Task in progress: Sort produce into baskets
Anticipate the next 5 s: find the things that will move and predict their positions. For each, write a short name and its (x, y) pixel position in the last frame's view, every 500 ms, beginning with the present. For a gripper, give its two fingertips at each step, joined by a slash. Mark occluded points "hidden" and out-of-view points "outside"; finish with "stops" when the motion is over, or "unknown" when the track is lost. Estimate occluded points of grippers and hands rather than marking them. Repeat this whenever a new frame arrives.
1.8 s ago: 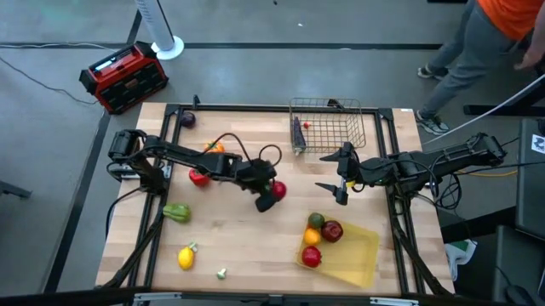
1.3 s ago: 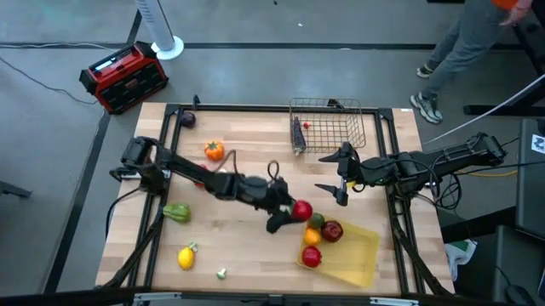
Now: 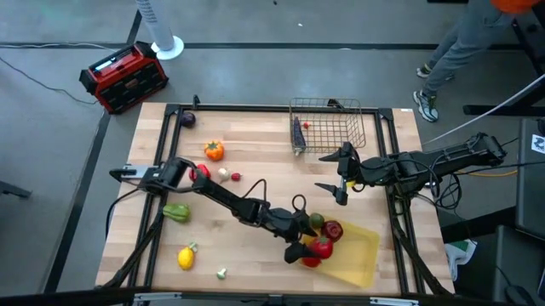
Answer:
red tomato: (322, 247) (347, 269) (352, 271) stops
robot's left gripper: (318, 236)/(318, 256) (305, 235)/(303, 252) (260, 249)/(265, 267) (225, 261)/(234, 281) (217, 269)/(227, 285) (220, 269)/(226, 279) (223, 272)/(225, 275) (249, 258)/(250, 261) (279, 212)/(281, 215) (303, 146)/(305, 148) (300, 121)/(302, 122)

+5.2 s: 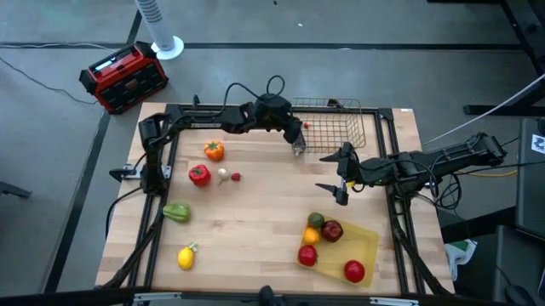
small red radish: (236, 177) (236, 177) (236, 177) hidden hidden hidden hidden hidden hidden (297, 136) (303, 124)
robot's left gripper: (300, 120)/(302, 123) (294, 112)/(301, 118) (264, 120)/(270, 127) (238, 151)/(242, 161) (238, 170)/(239, 180) (240, 172)/(241, 183) (240, 170)/(241, 181) (238, 171)/(240, 182) (244, 173)/(246, 177) (296, 143)/(298, 148) (307, 120)/(309, 124)

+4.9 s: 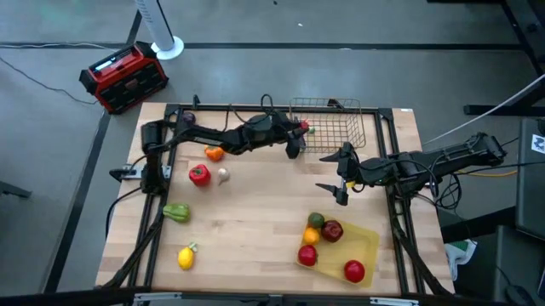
robot's left gripper: (306, 123)/(309, 128) (303, 116)/(306, 119) (301, 117)/(305, 120) (300, 114)/(304, 117) (298, 113)/(305, 120) (282, 112)/(288, 122) (231, 156)/(239, 165) (219, 171)/(227, 178) (223, 172)/(232, 179) (223, 174)/(231, 182) (224, 178)/(229, 183)

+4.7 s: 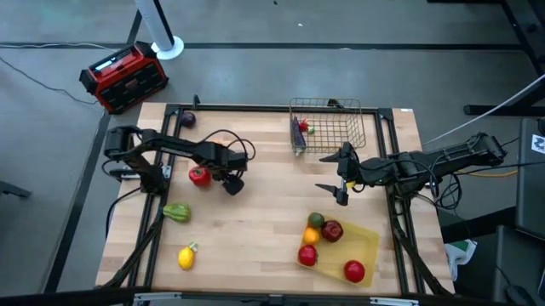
white garlic bulb: hidden hidden hidden hidden (296, 169) (296, 171) (296, 170) (297, 168) (302, 157) (307, 147) (312, 139)
robot's left gripper: (222, 176)/(230, 183) (230, 178)/(236, 183) (282, 161)/(287, 164) (298, 153)/(299, 162) (299, 164)/(299, 174) (299, 166)/(299, 176) (299, 165)/(299, 176) (299, 160)/(300, 177) (296, 134)/(300, 149) (293, 138)/(297, 152) (288, 146)/(293, 159)
robot's right gripper: (316, 183)/(320, 161) (316, 183)/(320, 161) (315, 183)/(320, 162) (303, 185)/(308, 167) (299, 186)/(303, 170) (298, 181)/(300, 173) (299, 177)/(299, 176) (299, 173)/(300, 172) (308, 150)/(308, 149) (321, 134)/(321, 134) (318, 139)/(323, 134)

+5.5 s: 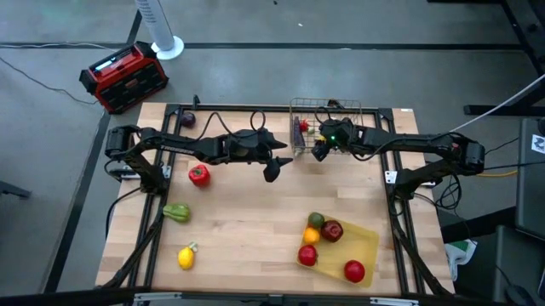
robot's left gripper: (288, 146)/(293, 159) (288, 146)/(293, 160) (276, 147)/(282, 158) (245, 145)/(254, 153) (218, 142)/(232, 154) (211, 137)/(225, 148) (210, 136)/(223, 149) (205, 144)/(221, 151) (203, 148)/(222, 148) (208, 151)/(226, 147) (207, 155)/(226, 155)

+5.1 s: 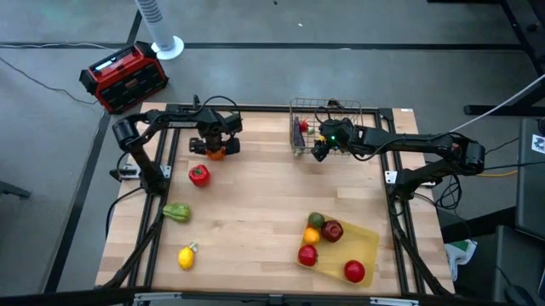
orange-red tomato: (216, 150) (232, 155) (249, 159) (277, 176) (304, 200) (320, 228) (321, 236) (321, 235) (322, 235) (327, 246) (335, 262)
robot's left gripper: (207, 155)/(225, 155) (216, 150)/(231, 154) (244, 162)/(256, 169) (279, 186)/(287, 193) (300, 202)/(304, 213) (325, 235)/(328, 249) (318, 238)/(325, 251) (318, 237)/(324, 251) (318, 237)/(325, 250) (318, 238)/(324, 253) (318, 241)/(321, 257)

